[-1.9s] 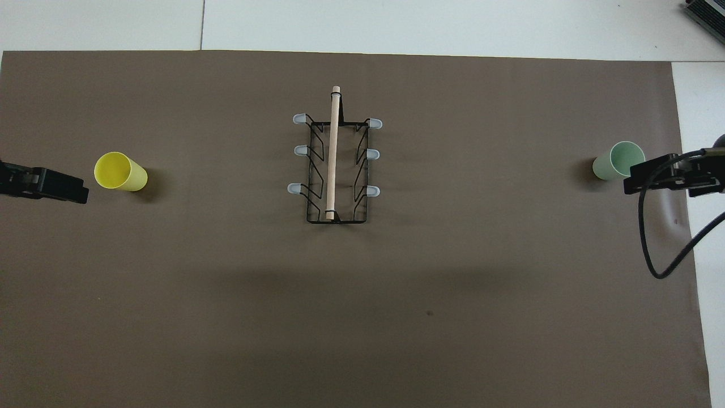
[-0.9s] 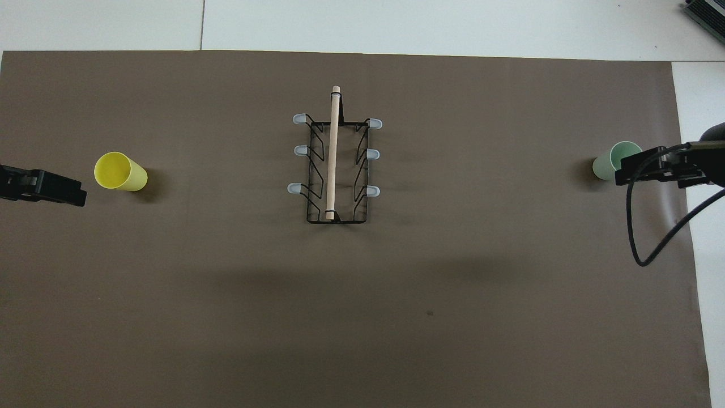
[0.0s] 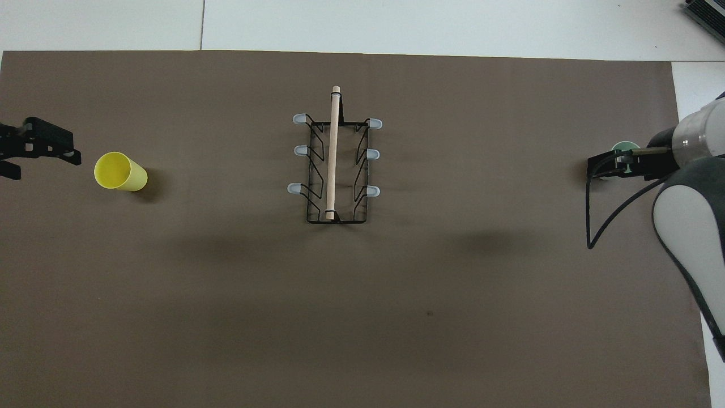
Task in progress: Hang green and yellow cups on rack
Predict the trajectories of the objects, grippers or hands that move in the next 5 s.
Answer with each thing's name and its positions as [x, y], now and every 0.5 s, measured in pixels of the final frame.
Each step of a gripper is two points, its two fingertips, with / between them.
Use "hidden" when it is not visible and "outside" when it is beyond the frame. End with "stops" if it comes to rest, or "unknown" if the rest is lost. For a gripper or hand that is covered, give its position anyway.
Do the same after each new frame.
yellow cup: [120, 171] [120, 171] [120, 171] [120, 171] [120, 171] [120, 171] [120, 170] [128, 164] [127, 152] [123, 140] [118, 129]
robot's left gripper: [67, 148]/[16, 171] [79, 129]/[49, 170] [73, 116]/[66, 159] [69, 129]/[73, 168] [100, 152]/[106, 188] [112, 155]/[124, 191] [120, 154]/[134, 188] [135, 148]/[147, 181] [135, 140]/[145, 167] [126, 121]/[132, 151] [125, 113]/[126, 145]
robot's right gripper: [643, 171]/[590, 176] [639, 154]/[595, 185] [655, 164]/[633, 210] [635, 153]/[636, 201] [614, 143]/[624, 186] [593, 144]/[608, 183] [583, 149]/[596, 186] [584, 150]/[598, 186] [596, 146]/[612, 182] [604, 143]/[623, 176] [604, 141]/[626, 173]

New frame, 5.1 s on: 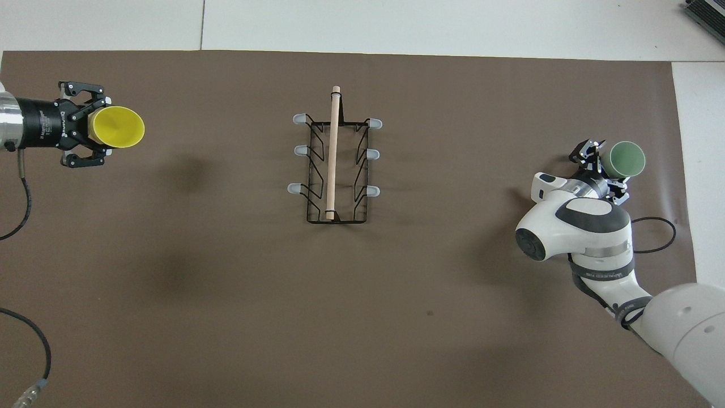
yellow cup: [116, 127] [144, 127] [181, 141] [246, 156] [273, 158] [276, 165] [274, 168] [276, 168] [279, 169] [282, 170] [287, 175]
pale green cup: [618, 161] [622, 159] [622, 159] [626, 156] [632, 157] [627, 164] [603, 177] [598, 182] [605, 196] [549, 197] [482, 194]
robot's left gripper: [122, 109]/[122, 142] [149, 104]/[141, 137] [204, 120]/[181, 148] [262, 134]/[231, 152] [284, 143]/[253, 152] [300, 156]/[270, 160] [292, 151]/[263, 156] [294, 148]/[265, 153] [296, 148]/[268, 153] [297, 149]/[268, 155] [308, 159]/[280, 165]
robot's right gripper: [604, 141]/[626, 173] [610, 144]/[626, 167] [610, 144]/[626, 167] [607, 143]/[621, 167] [621, 142]/[631, 170] [617, 158]/[618, 189] [593, 165]/[588, 197] [586, 162]/[579, 195] [594, 184]/[587, 219] [542, 180]/[534, 216] [456, 170]/[443, 203]

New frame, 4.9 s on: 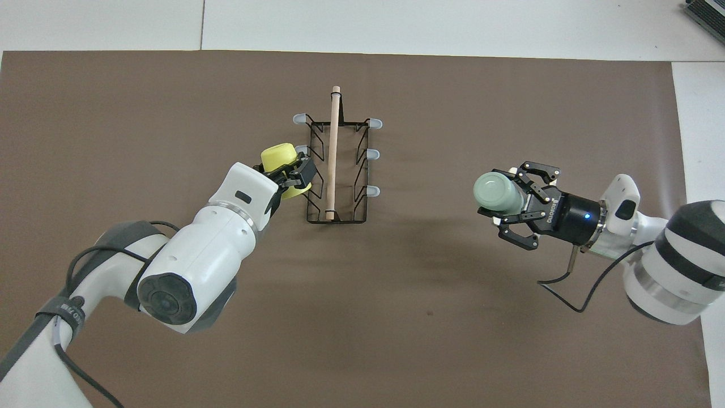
yellow cup: [285, 171] [291, 188] [300, 191] stops
pale green cup: [500, 194] [413, 197] [389, 196] [379, 194] [383, 198] [388, 203] [416, 196] [405, 176] [381, 175] [371, 178] [368, 178]
robot's left gripper: [307, 156]/[279, 162] [306, 169]/[277, 176] [309, 175]/[271, 184] [302, 174]/[259, 185] [272, 177]/[223, 184] [191, 202]/[137, 198] [105, 200]/[48, 189] [71, 188]/[11, 177] [71, 195]/[11, 183] [70, 198]/[8, 186] [65, 206]/[2, 195]
robot's right gripper: [474, 170]/[462, 204] [404, 177]/[386, 208] [386, 181]/[368, 210] [378, 174]/[361, 203] [380, 178]/[363, 207] [400, 181]/[382, 209] [415, 178]/[396, 208] [406, 157]/[385, 187] [382, 157]/[361, 186] [373, 161]/[352, 188] [370, 160]/[349, 186]

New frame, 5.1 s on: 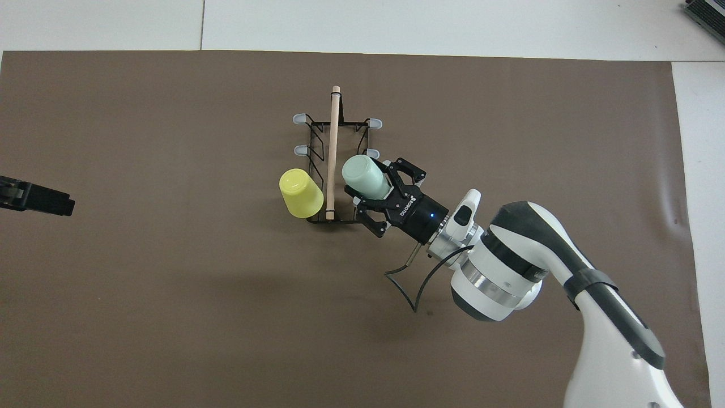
pale green cup: [367, 178] [365, 180] [363, 189] stops
robot's left gripper: [65, 206]/[2, 196] [63, 206]/[0, 198] [84, 198]/[21, 191] [85, 198]/[23, 192] [82, 199]/[20, 193] stops
robot's right gripper: [367, 161]/[347, 186] [366, 162]/[346, 187] [364, 174]/[345, 199] [369, 175]/[349, 201] [377, 173]/[352, 207] [378, 174]/[353, 207] [394, 168]/[368, 201] [407, 169]/[378, 201] [423, 170]/[396, 205] [452, 149]/[429, 189] [500, 126]/[482, 169]

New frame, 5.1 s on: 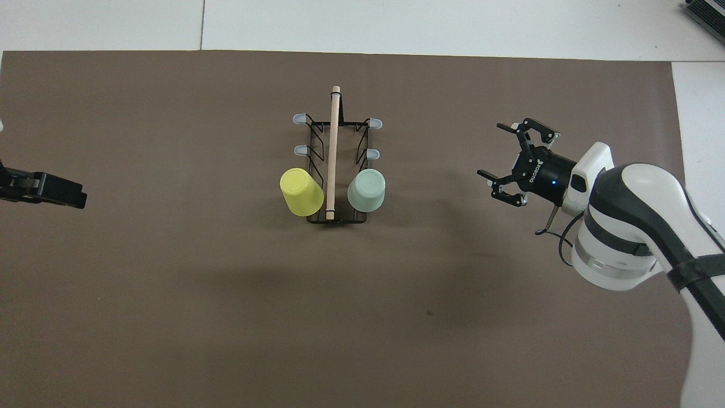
robot's right gripper: [504, 124]/[486, 167] [531, 118]/[517, 165] [562, 120]/[548, 167] [597, 147]/[577, 187] [619, 167]/[586, 192] [631, 178]/[585, 192] [645, 184]/[598, 197] [684, 200]/[624, 204] [686, 187]/[626, 193] [670, 173]/[611, 182] [664, 175]/[605, 184]

